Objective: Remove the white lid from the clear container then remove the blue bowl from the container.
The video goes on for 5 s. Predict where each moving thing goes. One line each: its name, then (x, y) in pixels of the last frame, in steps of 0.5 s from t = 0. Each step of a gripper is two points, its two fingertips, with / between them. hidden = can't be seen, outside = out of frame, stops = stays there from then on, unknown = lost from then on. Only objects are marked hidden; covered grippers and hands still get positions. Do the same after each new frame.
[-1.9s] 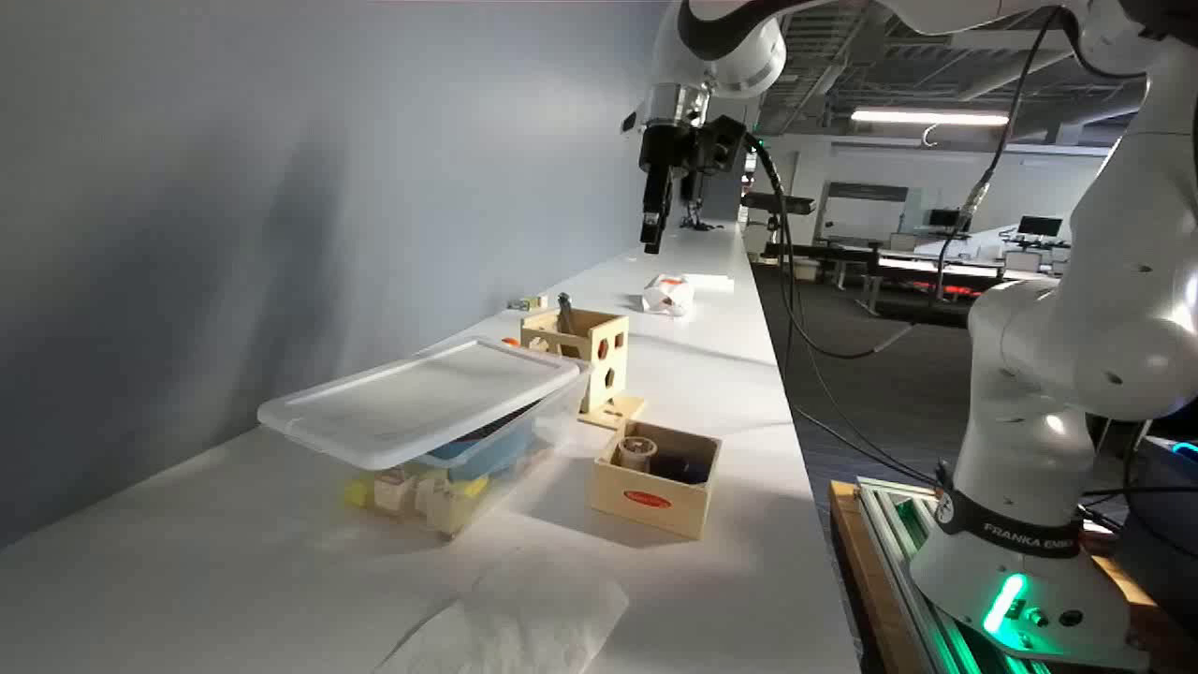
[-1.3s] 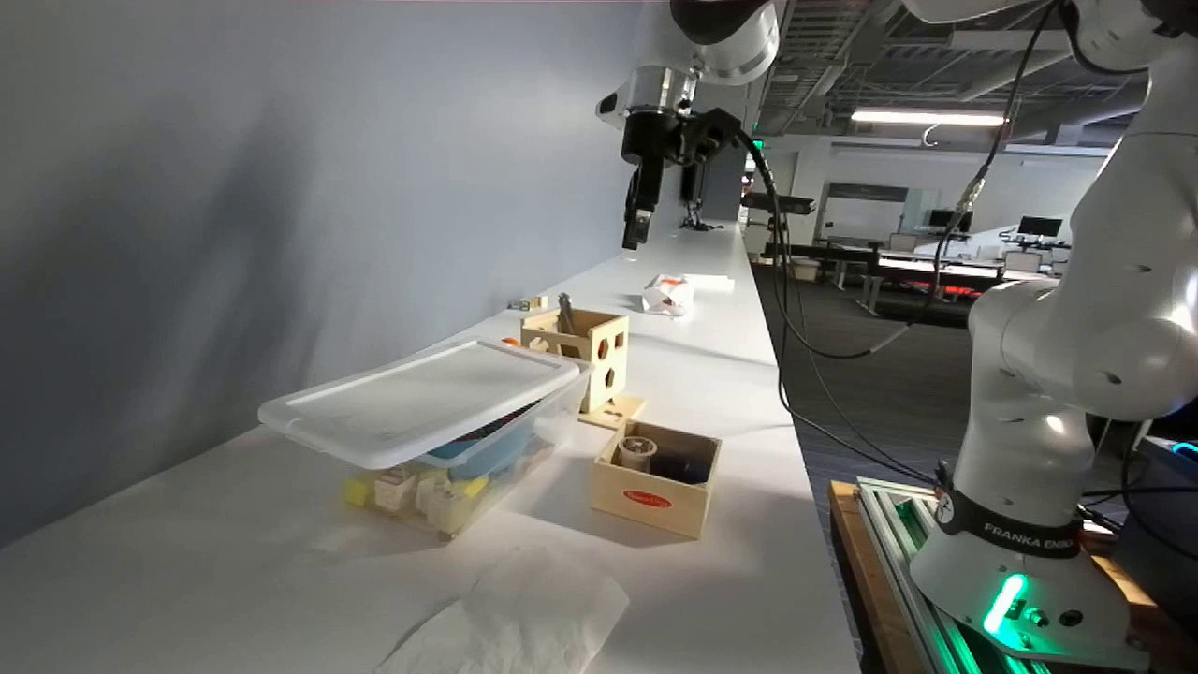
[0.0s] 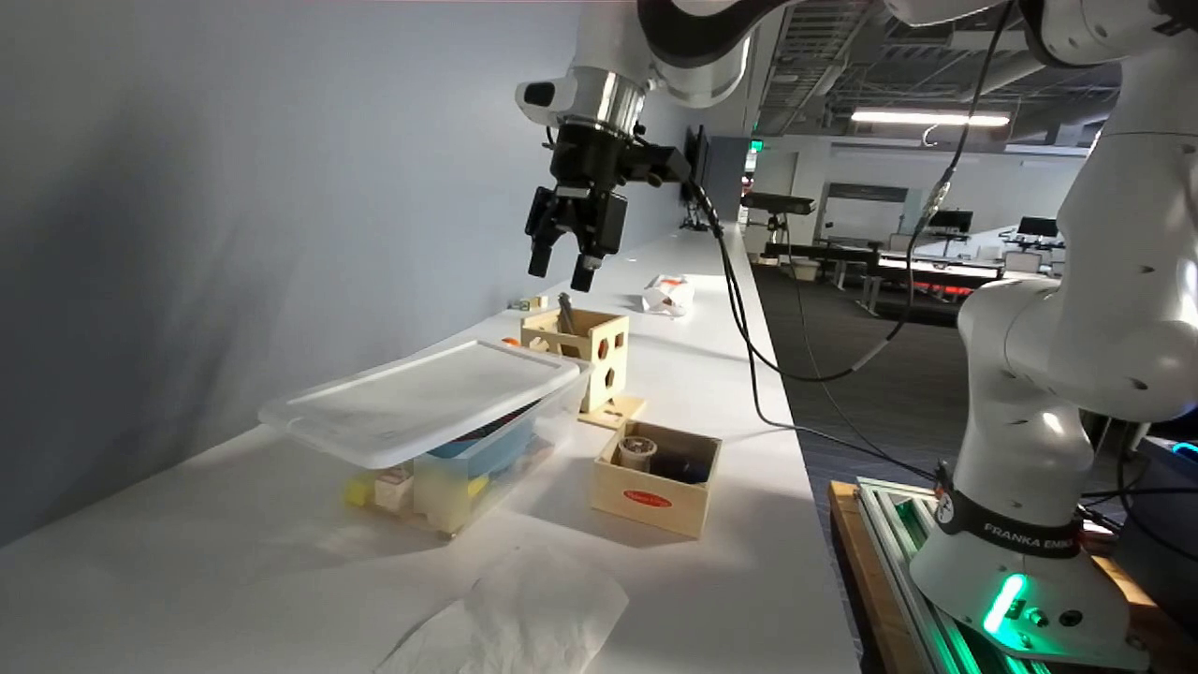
white plastic lid: (423, 399) (423, 399) (423, 399) (423, 399) (423, 399) (423, 399) (423, 399) (417, 396) (413, 374) (423, 340) (411, 339)
gripper: (538, 275)/(577, 289) (525, 283)/(563, 301) (485, 350)/(522, 384) (483, 362)/(519, 402) (478, 370)/(516, 412) (476, 368)/(514, 412) (467, 369)/(503, 414) (459, 388)/(495, 433) (447, 361)/(458, 387) (449, 326)/(452, 339) (437, 296)/(441, 305)

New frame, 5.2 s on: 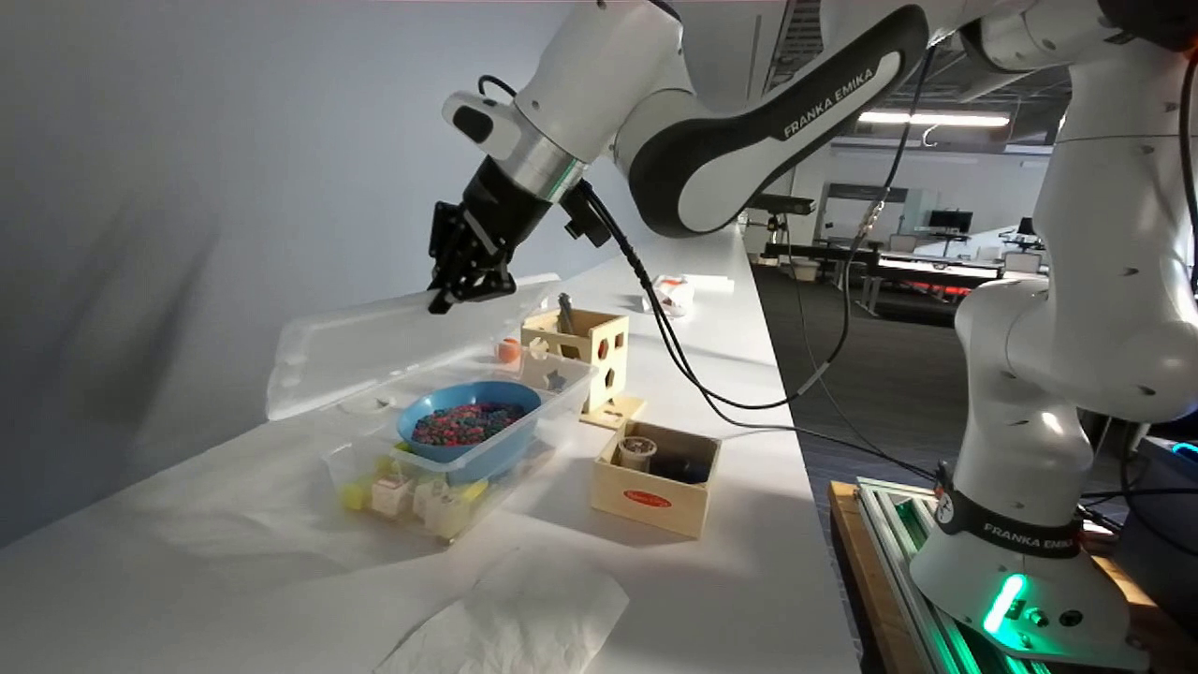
white plastic lid: (401, 344) (353, 351) (305, 371) (274, 411) (278, 420) (283, 446) (286, 461) stops
gripper: (429, 300)/(434, 308) (410, 309)/(417, 318) (338, 318)/(346, 327) (318, 359)/(327, 368) (330, 319)/(351, 345) (337, 216)/(355, 269) (308, 209)/(335, 269) (391, 333)/(442, 376) (429, 343)/(481, 378) (452, 366)/(512, 393) (472, 366)/(526, 392)

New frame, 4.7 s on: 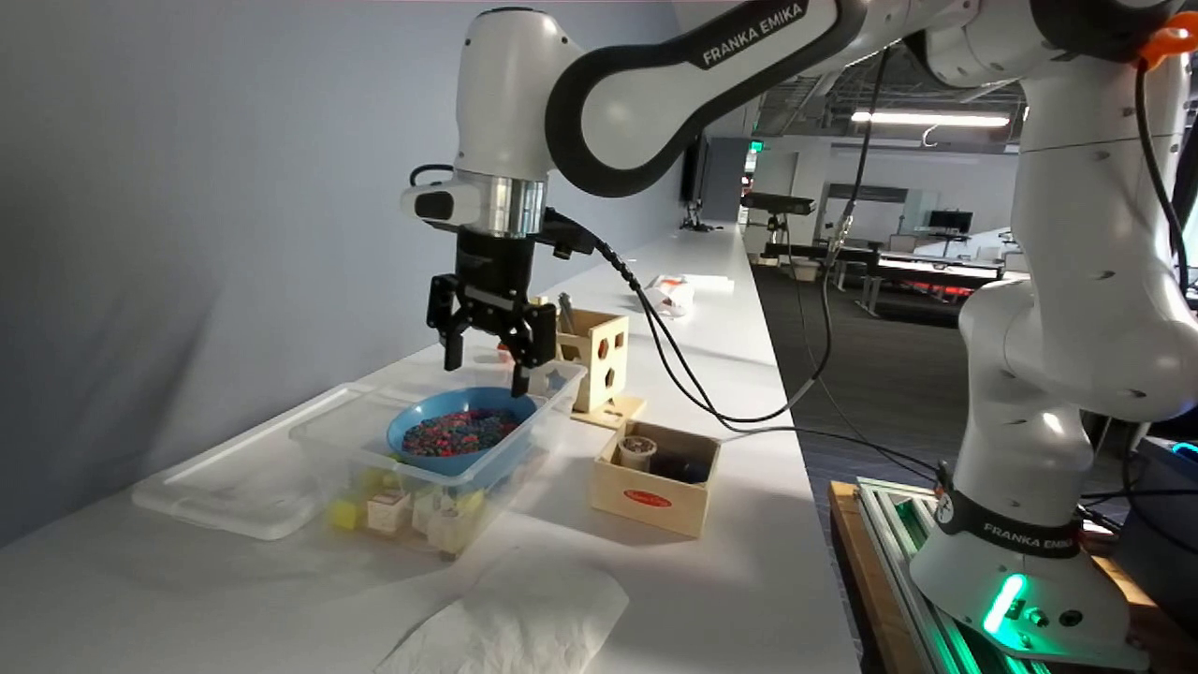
blue bowl of beads: (462, 438) (462, 438) (462, 438) (462, 438) (462, 438) (462, 438) (462, 438) (463, 437) (465, 434) (461, 427) (435, 399)
gripper: (455, 366)/(515, 392) (488, 358)/(533, 389) (527, 346)/(554, 384) (473, 380)/(481, 429) (446, 375)/(446, 425) (442, 377)/(436, 426) (447, 408)/(443, 460) (454, 425)/(451, 472) (456, 448)/(455, 467) (455, 442)/(454, 446) (433, 409)/(433, 412)

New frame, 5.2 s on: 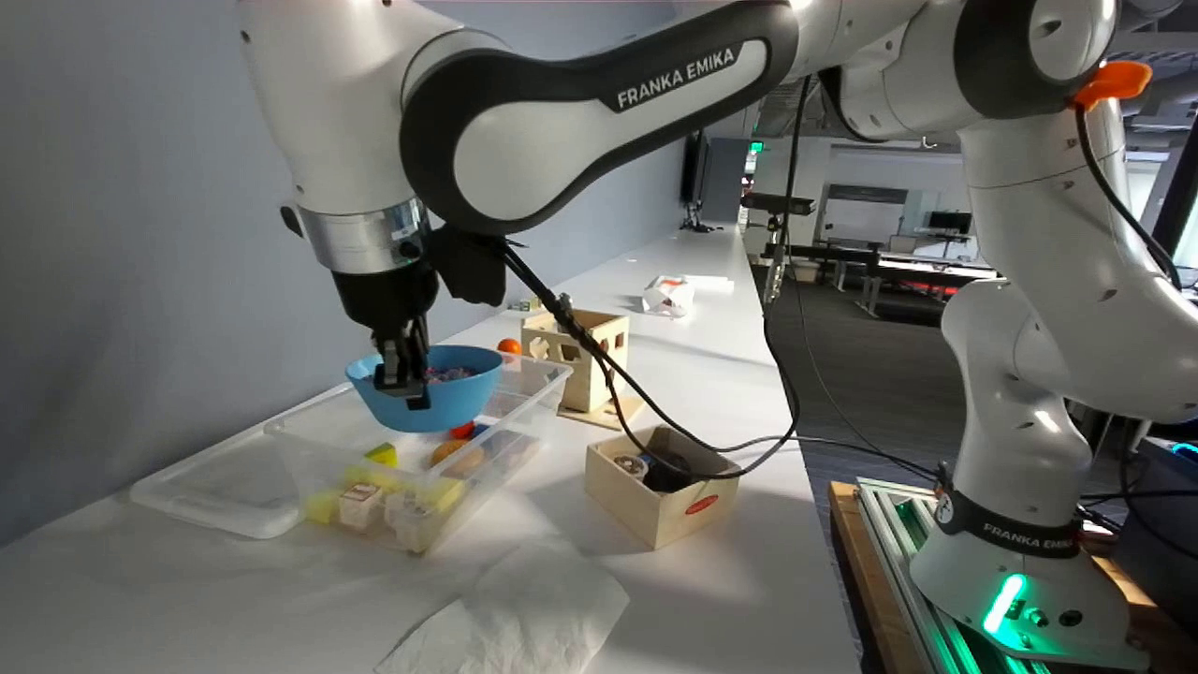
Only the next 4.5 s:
blue bowl of beads: (425, 388) (372, 316) (251, 304) (159, 355) (150, 451) (106, 562) (87, 623) (84, 642) (82, 653) (93, 642)
gripper: (420, 397)/(420, 401) (375, 330)/(375, 334) (286, 318)/(287, 323) (220, 367)/(222, 374) (225, 470)/(228, 477) (202, 589)/(207, 597) (203, 654)/(208, 661) (175, 672)/outside (180, 672)/outside (142, 645)/outside

